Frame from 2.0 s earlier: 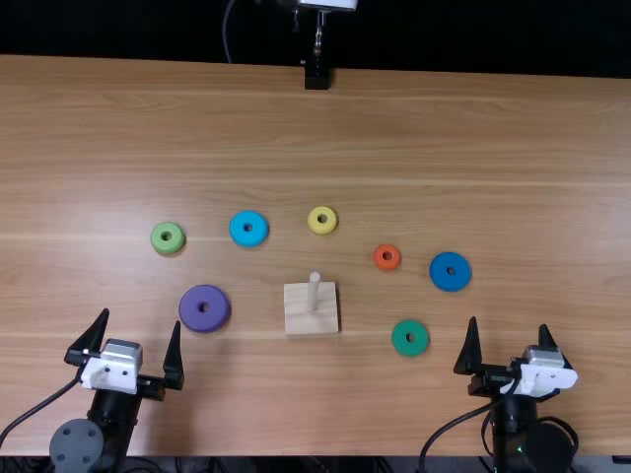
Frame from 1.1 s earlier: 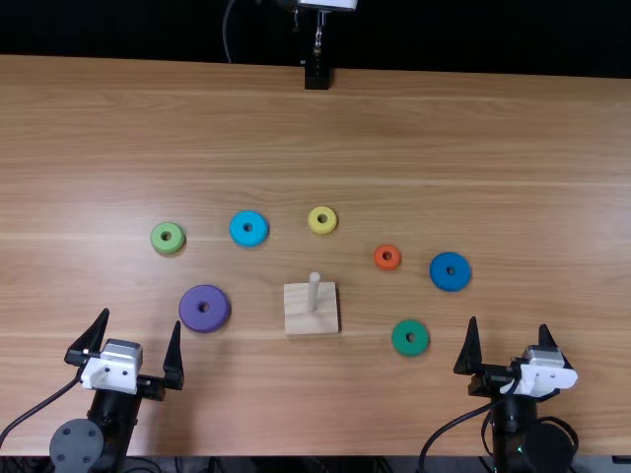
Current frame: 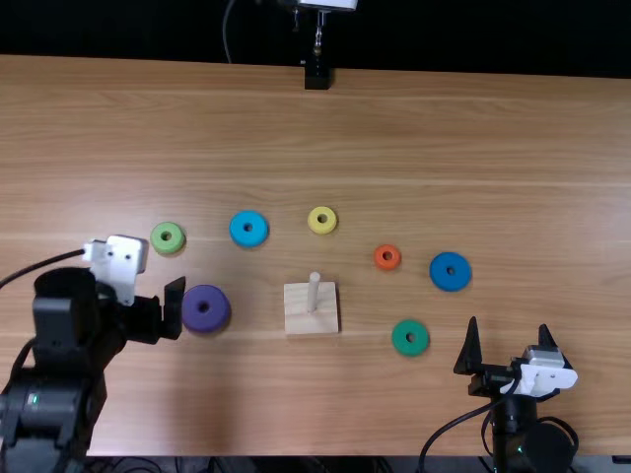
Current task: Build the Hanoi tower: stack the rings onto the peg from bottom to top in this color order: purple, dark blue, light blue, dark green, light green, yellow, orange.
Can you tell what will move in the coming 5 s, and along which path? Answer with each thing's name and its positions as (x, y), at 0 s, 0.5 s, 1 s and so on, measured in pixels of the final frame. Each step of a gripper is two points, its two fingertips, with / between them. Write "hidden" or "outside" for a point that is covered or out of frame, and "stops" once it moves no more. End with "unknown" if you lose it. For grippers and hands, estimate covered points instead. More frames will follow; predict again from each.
purple ring: (204, 308) (204, 308) (204, 308) (204, 308) (204, 308) (204, 308) (204, 308) (205, 309) (210, 304) (221, 288) (245, 271)
robot's left gripper: (116, 268)/(182, 280) (156, 265)/(214, 277) (172, 278)/(228, 299) (169, 279)/(225, 300) (169, 292)/(224, 313) (176, 295)/(230, 317) (176, 297)/(230, 319) (177, 302)/(230, 323) (186, 305)/(230, 324) (196, 279)/(247, 296) (216, 258)/(274, 273)

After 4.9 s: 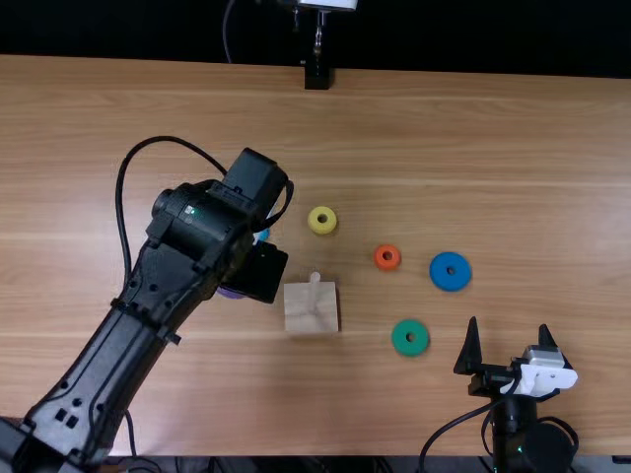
purple ring: (234, 272) (272, 270) (289, 272) (304, 273) (308, 274) (310, 278) (309, 294) (309, 305) stops
robot's left gripper: (207, 264)/(263, 280) (249, 265)/(306, 282) (266, 255)/(322, 274) (277, 263)/(331, 282) (283, 264)/(338, 284) (286, 266)/(340, 286) (287, 269)/(342, 288) (281, 251)/(344, 270) (135, 169)/(212, 163) (92, 283)/(158, 281) (104, 313)/(168, 315)

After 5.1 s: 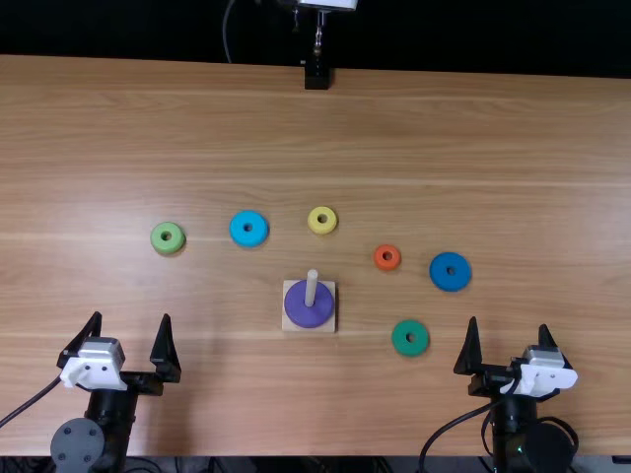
robot's right gripper: (475, 317)/(541, 323) (475, 317)/(541, 323) (475, 317)/(541, 323) (481, 312)/(550, 318) (514, 232)/(592, 239) (460, 228)/(525, 228) (432, 254)/(489, 253) (422, 257)/(476, 257) (418, 262)/(471, 263) (423, 261)/(464, 262) (426, 258)/(465, 259)

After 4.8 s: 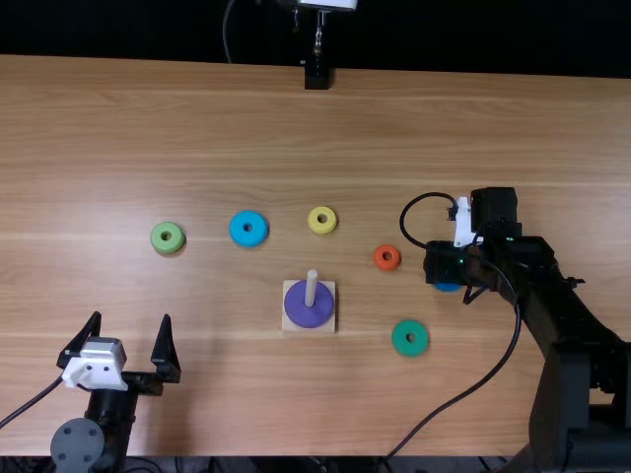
dark blue ring: (449, 271) (443, 259) (415, 259) hidden hidden hidden hidden hidden (310, 301) stops
robot's right gripper: (425, 261)/(463, 261) (429, 256)/(469, 256) (386, 250)/(429, 236) (335, 259)/(376, 234) (311, 264)/(351, 234) (299, 269)/(338, 238) (286, 278)/(324, 248) (283, 280)/(321, 250) (280, 282)/(323, 248) (267, 244)/(319, 207) (422, 180)/(502, 158)

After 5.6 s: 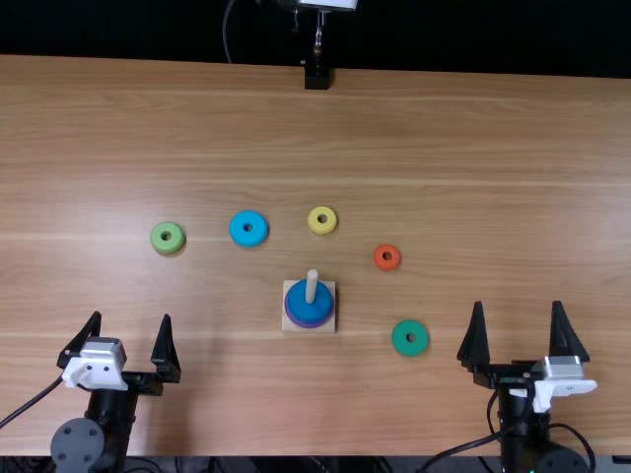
robot's left gripper: (103, 313)/(168, 317) (103, 313)/(168, 317) (103, 313)/(168, 317) (96, 314)/(161, 315) (88, 259)/(160, 267) (147, 186)/(211, 212) (227, 181)/(278, 210) (228, 192)/(277, 219) (223, 205)/(271, 230) (223, 213)/(270, 238) (228, 216)/(266, 237)
robot's right gripper: (479, 302)/(554, 301) (460, 318)/(527, 316) stops

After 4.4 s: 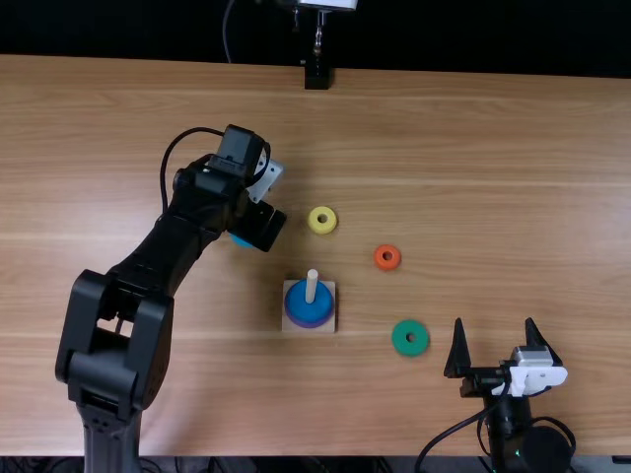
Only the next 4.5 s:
robot's left gripper: (223, 208)/(271, 233) (224, 214)/(268, 238) (230, 225)/(262, 243) (227, 219)/(264, 235) (247, 240)/(289, 256) (263, 243)/(309, 260) (277, 247)/(323, 263) (284, 254)/(330, 267) (291, 259)/(336, 273) (292, 262)/(337, 275)

